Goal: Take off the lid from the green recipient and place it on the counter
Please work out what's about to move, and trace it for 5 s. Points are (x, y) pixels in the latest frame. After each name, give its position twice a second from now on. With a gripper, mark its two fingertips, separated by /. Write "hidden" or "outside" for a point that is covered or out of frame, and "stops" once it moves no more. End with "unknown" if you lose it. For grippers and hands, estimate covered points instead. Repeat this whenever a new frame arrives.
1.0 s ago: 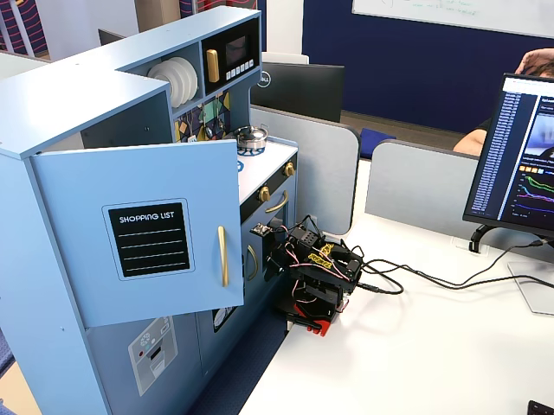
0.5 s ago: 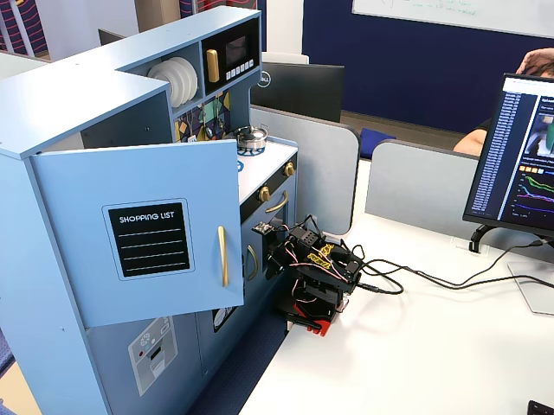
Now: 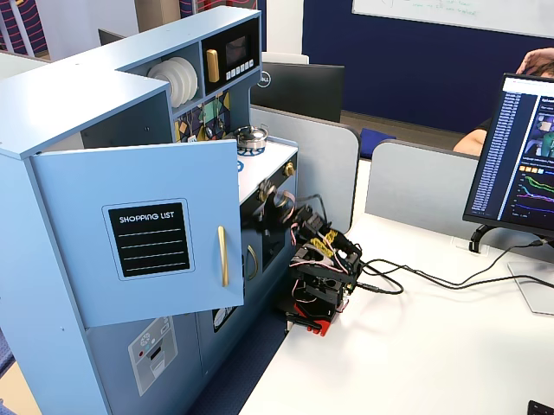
green lid: hidden hidden hidden hidden hidden hidden hidden (230, 131) (233, 153) (234, 162) (235, 166)
black robot gripper: (243, 223)/(241, 229) (240, 176)/(235, 195) (225, 170)/(219, 186) (215, 163)/(208, 177) (209, 158)/(203, 169) (206, 163)/(202, 168) (211, 154)/(207, 158) (236, 140)/(231, 143) (247, 159)/(241, 162) (252, 185)/(246, 188) (258, 211)/(251, 214)

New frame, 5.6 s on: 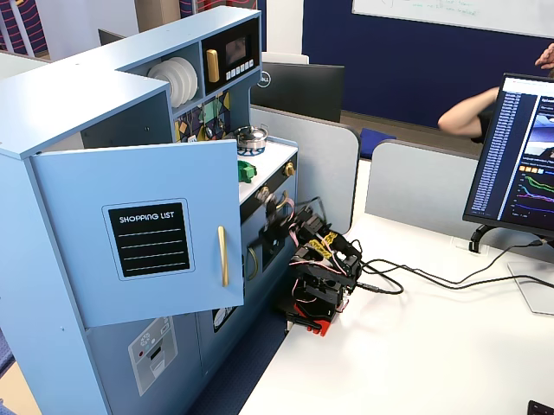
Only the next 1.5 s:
black robot gripper: (266, 242)/(257, 246) (264, 276)/(260, 279) (267, 279)/(264, 282) (267, 278)/(264, 281)

